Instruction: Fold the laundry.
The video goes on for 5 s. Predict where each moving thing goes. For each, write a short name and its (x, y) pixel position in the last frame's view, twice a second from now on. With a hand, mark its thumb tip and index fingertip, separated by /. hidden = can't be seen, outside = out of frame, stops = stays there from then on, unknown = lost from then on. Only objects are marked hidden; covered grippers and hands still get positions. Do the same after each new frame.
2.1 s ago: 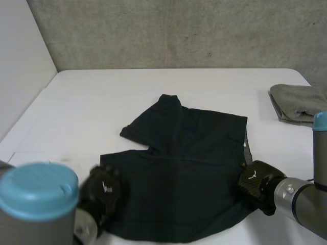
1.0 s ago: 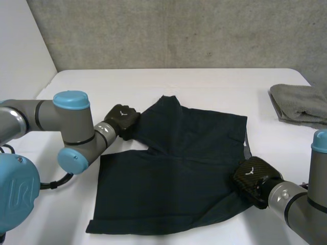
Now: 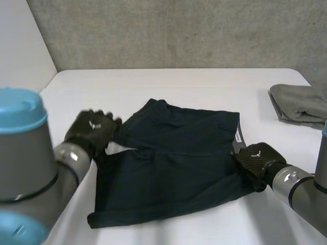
dark green shorts: (171, 163) (172, 163) (189, 154) (206, 144) (203, 146) (200, 146) (220, 149) (197, 145) (186, 158) stops
left robot hand: (102, 162)/(120, 122) (103, 233)/(121, 209) (127, 178)/(139, 158) (150, 122)/(158, 106) (147, 115)/(157, 83) (132, 150)/(145, 105) (125, 159)/(137, 112) (124, 137)/(129, 86) (137, 126)/(140, 74) (168, 170)/(173, 125) (156, 161)/(165, 114)
right robot hand: (259, 188)/(233, 155) (260, 189)/(233, 156) (262, 165)/(243, 139) (265, 140)/(253, 121) (276, 150)/(265, 111) (273, 180)/(261, 146) (304, 164)/(286, 136) (189, 179)/(170, 161) (193, 150)/(172, 103) (209, 160)/(195, 121) (224, 154)/(212, 114)

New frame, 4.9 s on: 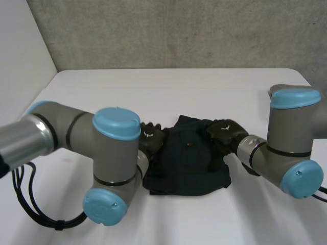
dark green shorts: (186, 158) (186, 158) (186, 158) (186, 158) (186, 158) (186, 157) (186, 155) (184, 151) (187, 147) (213, 129) (245, 113)
left robot hand: (160, 174)/(168, 131) (145, 123)/(161, 65) (151, 127)/(174, 64) (154, 135)/(177, 72) (152, 137)/(175, 76) (151, 138)/(175, 76) (151, 138)/(175, 77) (150, 138)/(174, 78) (150, 138)/(174, 77) (150, 138)/(173, 78) (149, 139)/(173, 80)
right robot hand: (213, 167)/(201, 130) (258, 121)/(246, 70) (259, 156)/(238, 104) (232, 199)/(204, 154) (209, 193)/(185, 151) (208, 188)/(186, 148) (206, 183)/(187, 145) (206, 173)/(184, 137) (207, 164)/(187, 134) (232, 143)/(213, 119) (264, 126)/(248, 105)

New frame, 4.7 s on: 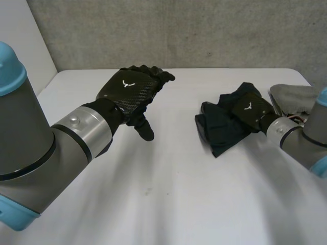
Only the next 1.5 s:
dark green shorts: (230, 118) (256, 110) (282, 102) (302, 95)
left robot hand: (149, 138)/(173, 78) (150, 140)/(173, 82) (150, 142)/(173, 85) (150, 144)/(173, 88)
right robot hand: (248, 131)/(229, 110) (275, 122)/(260, 101) (302, 114)/(290, 92) (324, 108)/(315, 85)

